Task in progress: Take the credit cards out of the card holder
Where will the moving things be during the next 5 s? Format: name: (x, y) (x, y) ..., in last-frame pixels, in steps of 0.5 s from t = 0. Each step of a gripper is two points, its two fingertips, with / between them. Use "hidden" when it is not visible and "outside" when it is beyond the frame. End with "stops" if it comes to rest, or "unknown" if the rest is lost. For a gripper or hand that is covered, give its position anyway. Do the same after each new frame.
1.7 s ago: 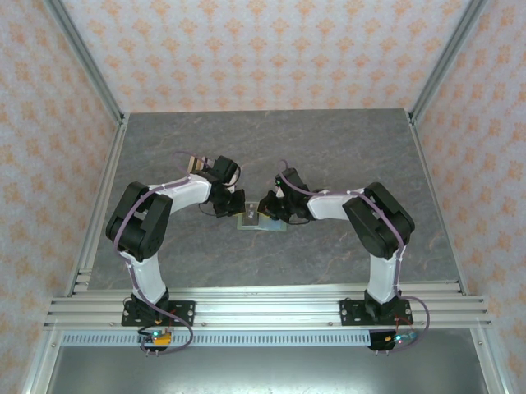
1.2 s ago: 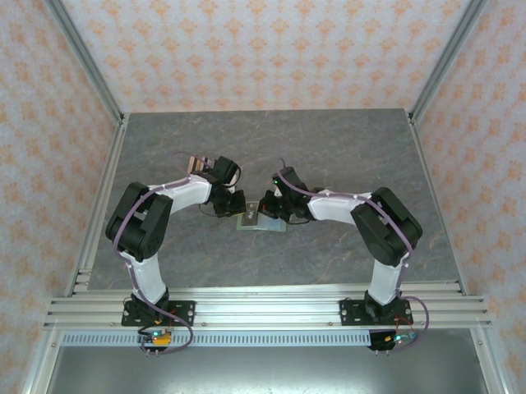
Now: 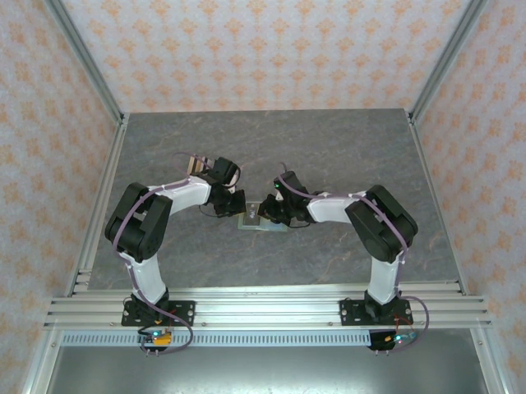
black VIP card: (251, 213) (251, 213) (251, 213) (259, 211) (268, 210) (267, 188) (263, 165) (261, 163) (224, 172) (214, 169) (216, 170)
robot's left gripper: (242, 212)/(243, 212) (242, 212)/(243, 212) (242, 212)/(242, 212) (242, 212)/(242, 212) (239, 214)/(245, 212) (236, 189)/(251, 178) (251, 176)/(257, 167) (256, 168)/(256, 168) (221, 176)/(221, 176) (208, 169)/(208, 169) (213, 168)/(213, 168)
robot's right gripper: (259, 214)/(262, 215) (258, 213)/(260, 214) (257, 211)/(257, 211) (261, 211)/(261, 211) (272, 209)/(272, 209) (277, 188)/(277, 188) (271, 165)/(271, 165) (269, 165)/(270, 166) (282, 177)/(302, 191) (285, 181)/(307, 194) (285, 181)/(307, 194)

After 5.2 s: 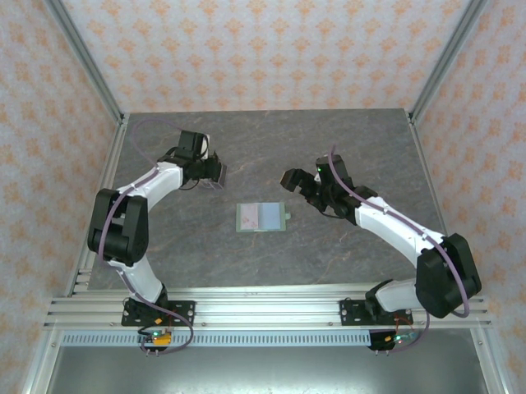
robot's left gripper: (212, 168)/(212, 167) (204, 164)/(216, 163) (185, 175)/(208, 167) (190, 199)/(211, 188) (214, 207)/(223, 201) (235, 219)/(240, 216) (240, 217)/(243, 215) (242, 218)/(246, 216) (244, 218)/(248, 215) (246, 217)/(249, 214) (241, 216)/(246, 214)
robot's right gripper: (285, 181)/(307, 194) (285, 182)/(307, 196) (253, 204)/(271, 208) (256, 212)/(271, 212) (260, 213)/(273, 212) stops

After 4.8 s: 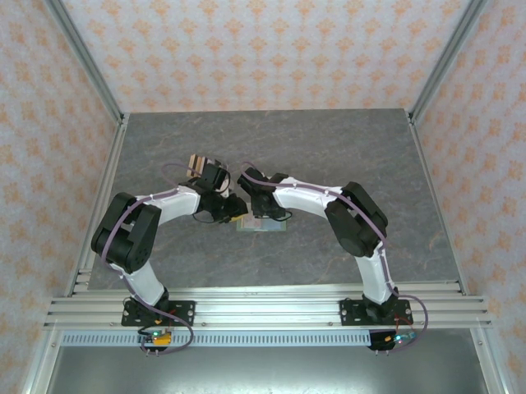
pale pink card: (251, 216) (251, 216) (252, 216) (255, 215) (267, 216) (273, 216) (273, 216) (273, 216) (273, 216) (274, 215) (266, 213)
robot's left gripper: (241, 216)/(246, 213) (242, 216)/(248, 213) (243, 217)/(248, 214) (247, 217)/(251, 216) (263, 214)/(270, 210) (264, 211)/(272, 206) (259, 211)/(264, 208) (262, 213)/(266, 211) (263, 215)/(267, 213) (265, 215)/(267, 213) (259, 211)/(259, 211)
robot's right gripper: (263, 212)/(272, 212) (263, 212)/(272, 212) (263, 212)/(272, 212) (263, 212)/(273, 212) (277, 199)/(288, 202) (285, 198)/(293, 201) (284, 213)/(286, 214) stops

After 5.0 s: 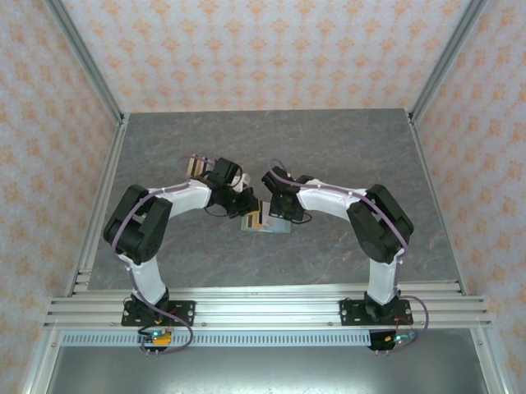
pale pink card: (266, 213) (251, 201) (265, 186) (277, 173) (278, 170) (281, 165) (283, 164) (283, 165) (272, 169) (247, 160) (231, 157)
robot's left gripper: (259, 210)/(259, 210) (246, 198)/(246, 198) (263, 181)/(263, 181) (269, 171)/(269, 171) (269, 172)/(272, 168) (273, 171)/(277, 165) (274, 173)/(277, 166) (279, 171)/(280, 169) (269, 176)/(269, 175) (244, 169)/(245, 169) (218, 160)/(218, 160)
robot's right gripper: (283, 213)/(284, 214) (270, 198)/(284, 202) (273, 177)/(284, 189) (273, 163)/(275, 169) (278, 164)/(278, 165) (281, 158)/(281, 159) (282, 157)/(282, 158) (282, 156)/(282, 157) (288, 164)/(298, 181) (295, 186)/(315, 200) (295, 193)/(318, 204)

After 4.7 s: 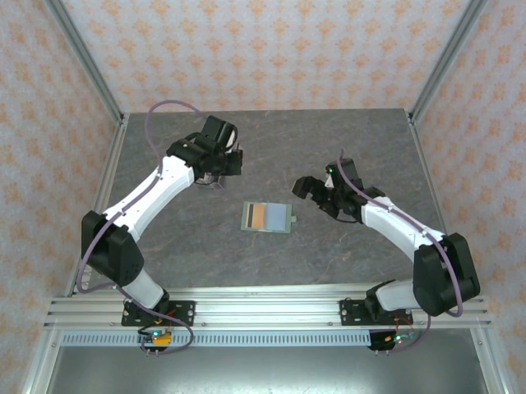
pale pink card: (238, 157) (226, 158) (215, 159) (206, 160) (210, 167) stops
robot's left gripper: (235, 165)/(235, 165) (211, 162)/(211, 163) (204, 165)/(204, 165) (202, 163)/(203, 163) (204, 166)/(204, 166) (202, 166)/(205, 166) (199, 165)/(208, 165) (194, 178)/(219, 172) (208, 193)/(233, 184) (238, 213)/(249, 209) (249, 208)/(253, 207)
robot's right gripper: (296, 190)/(318, 203) (294, 194)/(317, 205) (292, 196)/(314, 206) (292, 196)/(313, 206) (292, 196)/(313, 205) (292, 196)/(313, 205) (292, 196)/(314, 206) (272, 197)/(296, 203) (265, 211)/(283, 214) (270, 215)/(284, 217) (274, 212)/(285, 214)

